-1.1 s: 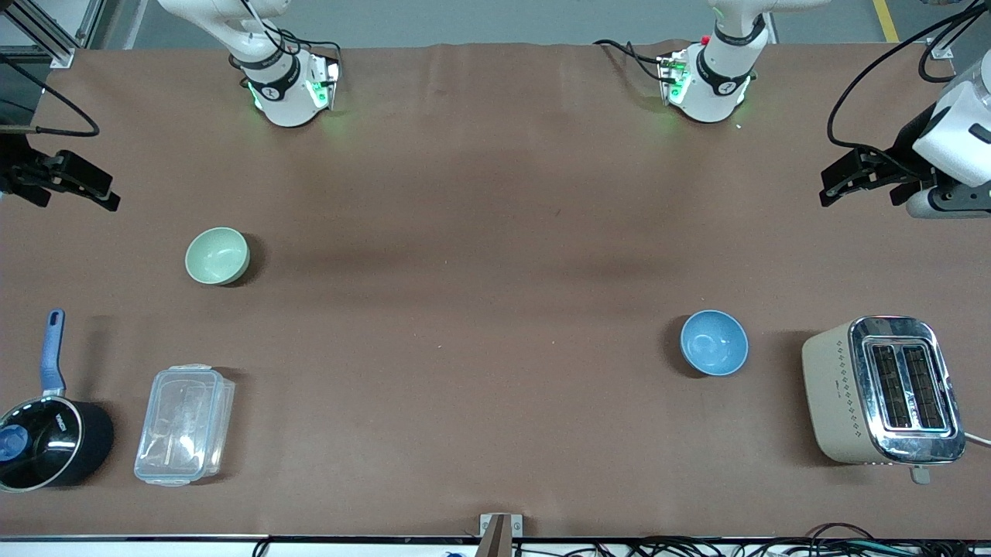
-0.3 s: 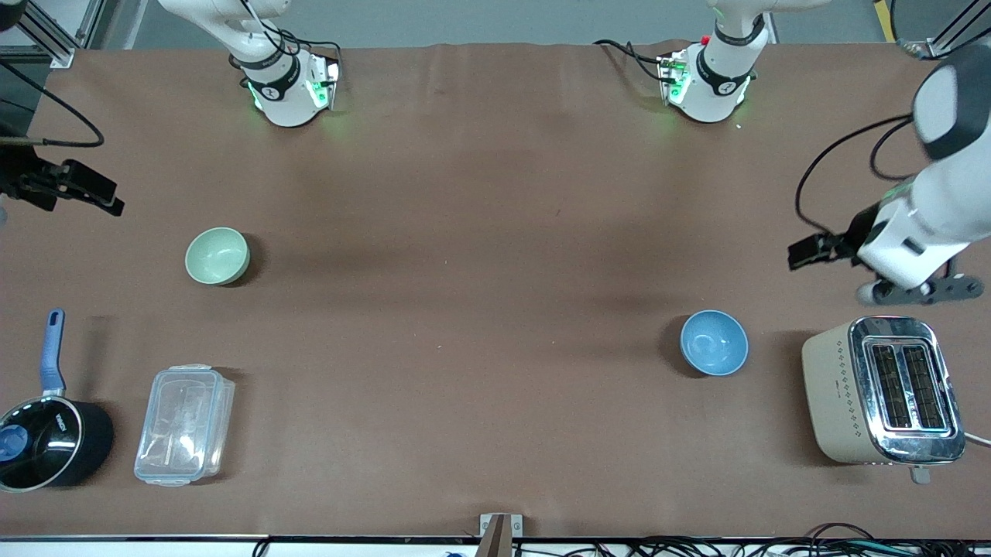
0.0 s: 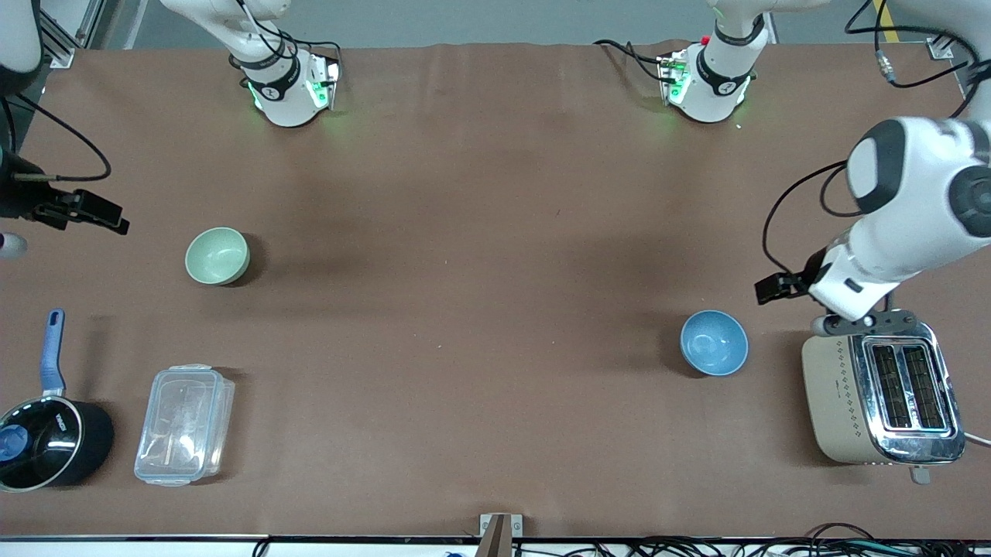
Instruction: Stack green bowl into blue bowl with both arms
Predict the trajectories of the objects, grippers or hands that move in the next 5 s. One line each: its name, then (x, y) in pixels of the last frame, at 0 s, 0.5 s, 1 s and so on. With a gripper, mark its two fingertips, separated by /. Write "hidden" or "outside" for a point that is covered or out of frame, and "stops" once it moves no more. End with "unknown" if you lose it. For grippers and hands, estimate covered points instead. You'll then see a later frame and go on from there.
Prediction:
green bowl: (217, 255) (217, 255) (217, 255) (216, 253) (215, 250) (215, 245) (282, 230) (377, 231) (441, 247) (473, 272) (480, 294)
blue bowl: (714, 342) (714, 342) (714, 342) (680, 340) (616, 336) (536, 320) (497, 318) (481, 307) stops
robot's left gripper: (761, 300)/(811, 296) (734, 340)/(772, 336) (728, 350)/(758, 346) (737, 351)/(739, 351) (654, 332)/(656, 331) (557, 312)/(559, 311) (522, 312)/(524, 312) (504, 301)/(507, 300) (523, 341)/(552, 330) (696, 357)/(746, 339) (763, 318)/(824, 308)
robot's right gripper: (67, 224)/(124, 228) (103, 245)/(142, 245) (171, 244)/(198, 245) (196, 247)/(215, 248) (204, 249)/(205, 249) (195, 240)/(196, 240) (257, 223)/(259, 223) (366, 222)/(368, 222) (405, 236)/(407, 237) (449, 260)/(451, 261) (459, 277)/(460, 278)

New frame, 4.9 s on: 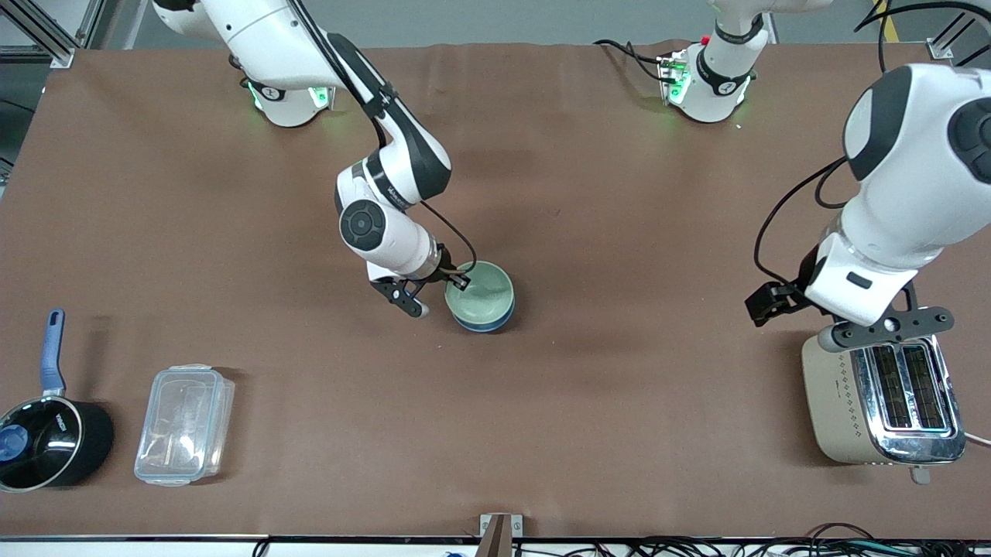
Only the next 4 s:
robot's left gripper: (759, 321)/(819, 310) (804, 285)/(866, 277) (848, 233)/(917, 228) (853, 208)/(921, 203) (851, 209)/(919, 203) (849, 208)/(917, 203) (848, 207)/(916, 202) (849, 207)/(917, 202) (831, 205)/(900, 202)
robot's right gripper: (458, 277)/(459, 278) (464, 271)/(468, 274) (452, 268)/(475, 283) (380, 279)/(417, 299) (252, 299)/(295, 313) (102, 264)/(151, 275) (36, 198)/(93, 205) (23, 194)/(84, 200) outside/(59, 210)

